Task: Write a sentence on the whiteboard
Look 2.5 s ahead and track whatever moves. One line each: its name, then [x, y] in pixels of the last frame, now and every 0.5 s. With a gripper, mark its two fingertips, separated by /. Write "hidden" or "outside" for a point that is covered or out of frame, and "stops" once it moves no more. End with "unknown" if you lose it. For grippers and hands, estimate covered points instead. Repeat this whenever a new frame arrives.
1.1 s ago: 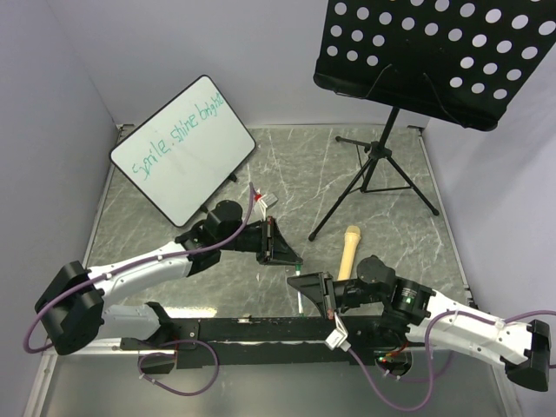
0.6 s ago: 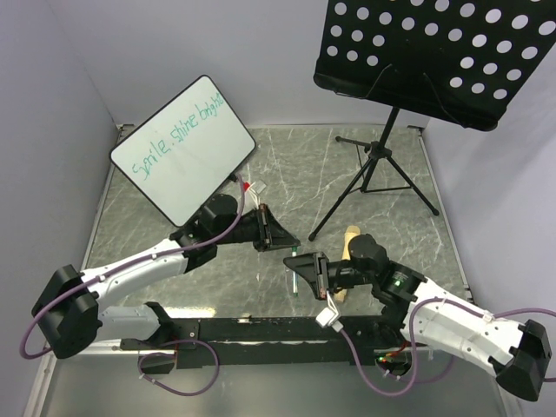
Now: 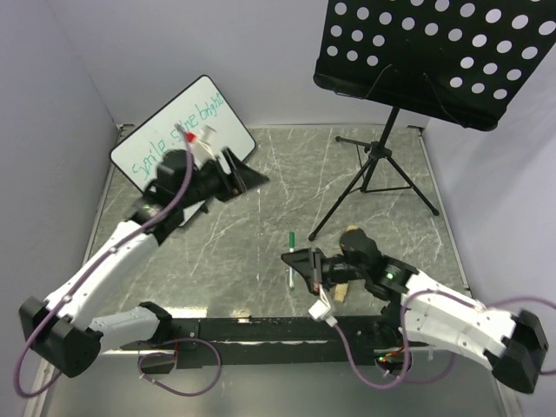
white marker with green cap: [291, 260] [274, 209] hidden hidden [276, 205] [276, 205]
robot's left gripper: [255, 187]/[269, 180] [163, 190]/[187, 183] [166, 212]/[190, 203] [163, 212]/[188, 203] [168, 203]/[194, 193] [146, 194]/[172, 182]
robot's right gripper: [282, 259]/[281, 258] [270, 210]/[269, 208] [290, 208]/[288, 207] [295, 212]/[285, 204] [282, 184]/[278, 164] [324, 184]/[351, 162]

